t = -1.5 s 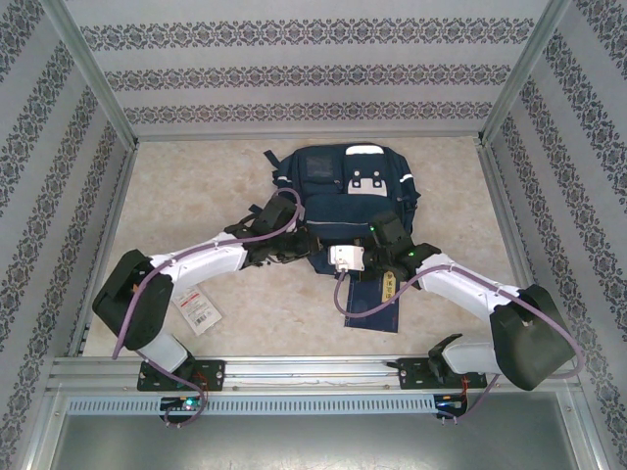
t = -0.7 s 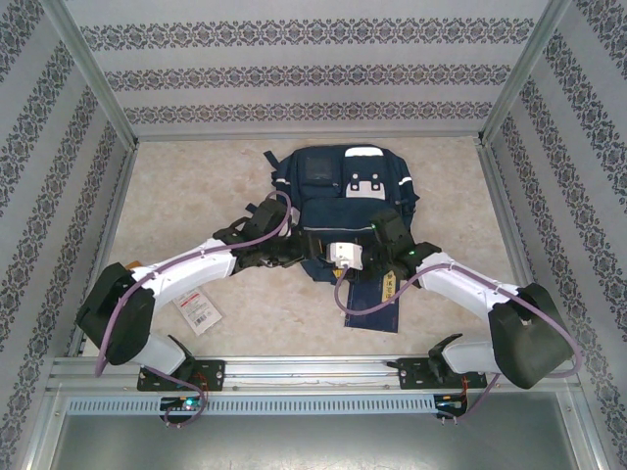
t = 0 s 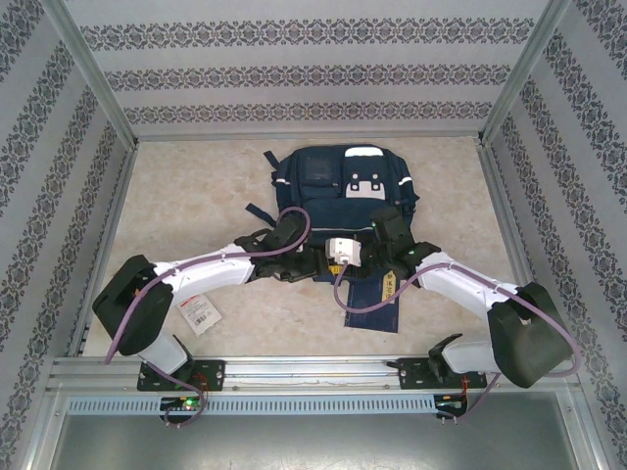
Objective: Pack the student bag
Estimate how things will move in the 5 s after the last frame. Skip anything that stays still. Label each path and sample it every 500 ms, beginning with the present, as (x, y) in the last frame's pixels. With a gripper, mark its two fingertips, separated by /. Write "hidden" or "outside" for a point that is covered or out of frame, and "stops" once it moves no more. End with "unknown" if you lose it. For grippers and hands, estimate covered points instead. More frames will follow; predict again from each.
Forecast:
robot's left gripper: (311, 272)/(325, 269) (303, 270)/(320, 266) (305, 264)/(312, 262) (298, 265)/(311, 265) (295, 257)/(306, 260) (307, 258)/(314, 266) (304, 260)/(310, 269) (301, 263)/(305, 268) (303, 264)/(305, 268) (301, 259)/(301, 259) (278, 229)/(278, 229)
robot's right gripper: (331, 266)/(332, 250) (333, 266)/(334, 249) (333, 266)/(334, 249) (333, 272)/(333, 253) (336, 281)/(335, 260) (337, 283)/(335, 261) (337, 278)/(336, 256) (333, 274)/(332, 254) (329, 274)/(328, 259) (334, 266)/(334, 263) (346, 256)/(346, 255)

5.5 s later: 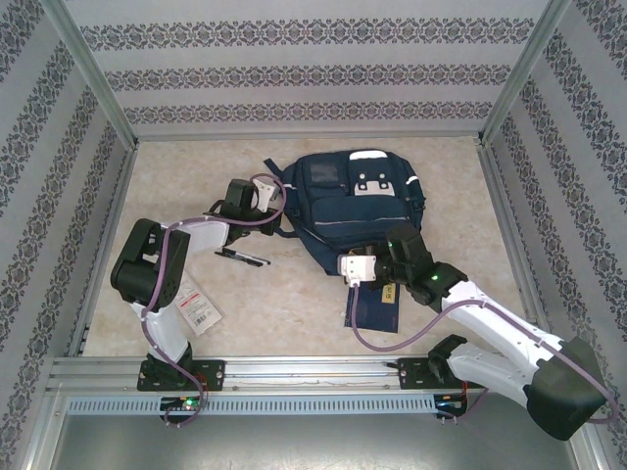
blue book with yellow label: (373, 298) (373, 298) (373, 298) (373, 298) (373, 298) (373, 298) (368, 297) (337, 303) (332, 305) (335, 307) (346, 315)
robot's left gripper: (278, 217)/(278, 217) (261, 204)/(269, 205) (233, 245)/(245, 241) (228, 280)/(240, 276) (271, 296)/(284, 297) (285, 292)/(298, 294) (319, 316)/(338, 323) (302, 311)/(322, 315) (304, 301)/(323, 308) (305, 305)/(323, 312) (310, 319)/(329, 327)
robot's right gripper: (350, 260)/(350, 259) (346, 280)/(351, 255) (352, 257)/(369, 252) (379, 300)/(397, 304) (388, 293)/(406, 299) (392, 289)/(412, 296) (389, 307)/(395, 310) (349, 332)/(353, 333) (354, 317)/(369, 324) (359, 316)/(374, 325) (366, 321)/(373, 324)

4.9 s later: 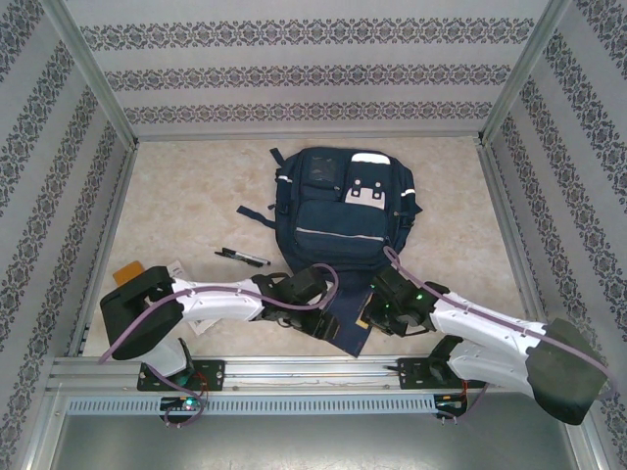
navy backpack: (344, 212) (344, 212) (343, 212) (342, 212) (340, 210) (340, 212) (340, 212) (340, 212) (339, 209) (337, 200) (336, 207)
blue book with yellow label: (347, 315) (343, 316) (340, 317) (336, 316) (317, 311) (284, 279) (263, 270) (257, 278) (254, 282) (259, 279) (278, 275)
robot's left gripper: (314, 324)/(332, 332) (306, 317)/(324, 321) (316, 319)/(331, 320) (326, 318)/(337, 318) (307, 316)/(309, 316) (282, 286)/(284, 286) (230, 282)/(233, 282) (239, 290)/(241, 290) (246, 288)/(248, 288) (247, 286)/(250, 286) (265, 280)/(267, 280)
robot's right gripper: (366, 320)/(373, 324) (362, 321)/(369, 324) (358, 320)/(361, 322) (353, 321)/(356, 322) (341, 305)/(354, 312) (347, 280)/(362, 284) (335, 245)/(349, 229) (339, 251)/(346, 231) (351, 260)/(354, 238) (349, 238)/(349, 238) (343, 218)/(343, 217)

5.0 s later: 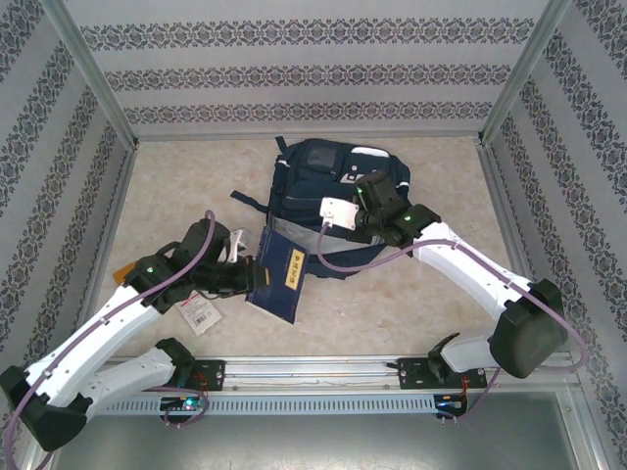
navy backpack: (336, 207) (334, 207) (333, 204) (336, 198) (336, 193) (333, 201) (327, 211) (318, 220) (317, 223) (318, 225) (315, 230)
blue book with yellow label: (278, 275) (294, 266) (295, 260) (275, 258) (256, 266) (264, 260) (282, 253) (303, 251) (308, 239) (309, 225) (302, 230)
robot's left gripper: (266, 280)/(268, 280) (288, 270)/(290, 269) (288, 255)/(290, 254) (270, 260)/(272, 259) (244, 273)/(246, 272) (249, 275)/(251, 273) (270, 254)/(272, 253) (296, 255)/(298, 254) (301, 233)/(303, 233) (297, 226)/(307, 223) (258, 248)/(274, 247)
robot's right gripper: (343, 217)/(343, 217) (341, 197)/(341, 197) (339, 188)/(343, 177) (338, 231)/(343, 210) (334, 236)/(338, 218) (339, 208)/(339, 208) (347, 188)/(347, 188) (338, 193)/(338, 193) (330, 210)/(330, 210) (332, 218)/(332, 218) (334, 214)/(334, 214)

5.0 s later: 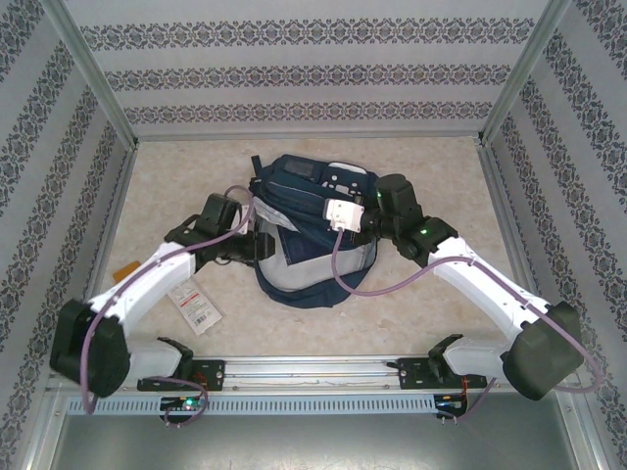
navy backpack: (315, 230) (318, 231) (323, 227) (326, 225) (327, 227) (329, 228) (333, 230) (340, 230) (347, 231) stops
blue book with yellow label: (302, 230) (307, 233) (312, 227) (316, 225) (316, 228) (317, 232) (322, 233) (330, 232) (338, 232) stops
robot's left gripper: (258, 248)/(273, 248) (255, 242)/(268, 254) (271, 218)/(282, 249) (273, 201)/(286, 236) (281, 198)/(281, 198) (289, 200)/(290, 201) (310, 205)/(311, 206) (321, 211)/(322, 212) (323, 213)/(324, 213) (319, 216)/(320, 217) (317, 215)/(318, 216)
robot's right gripper: (334, 215)/(334, 215) (338, 218)/(338, 218) (340, 217)/(340, 217) (341, 217)/(341, 217) (337, 215)/(344, 200) (379, 202)/(393, 208) (354, 270)/(360, 279) (342, 262)/(352, 280) (334, 261)/(334, 262) (338, 242)/(338, 242) (329, 236)/(333, 249)

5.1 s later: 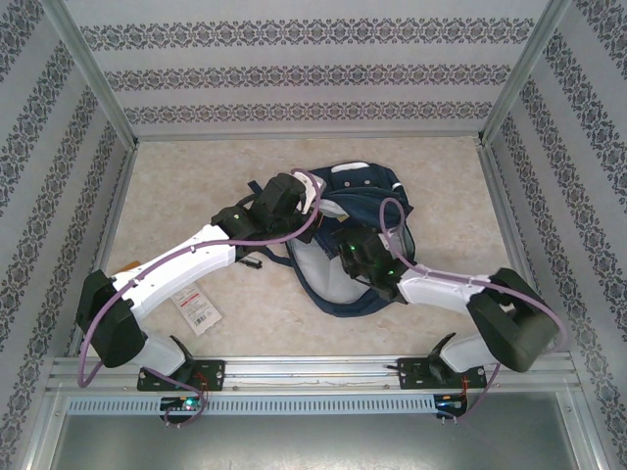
navy backpack: (346, 236) (342, 232) (324, 214) (326, 205) (341, 211) (345, 220) (342, 222) (343, 221) (339, 216) (318, 200) (318, 201)
robot's left gripper: (316, 215)/(318, 215) (317, 214)/(318, 215) (315, 214)/(316, 214) (316, 213)/(317, 214) (331, 205)/(345, 215) (319, 226)/(336, 236) (276, 228)/(295, 227) (265, 243)/(286, 233) (285, 235)/(285, 235) (295, 243)/(295, 242) (302, 244)/(302, 244)
robot's right gripper: (336, 237)/(341, 250) (335, 247)/(339, 254) (304, 232)/(304, 232) (312, 226)/(315, 234) (357, 232)/(363, 243) (355, 250)/(367, 252) (368, 263)/(382, 264) (349, 270)/(366, 270) (363, 263)/(373, 265) (365, 217)/(380, 220) (321, 260)/(334, 259)

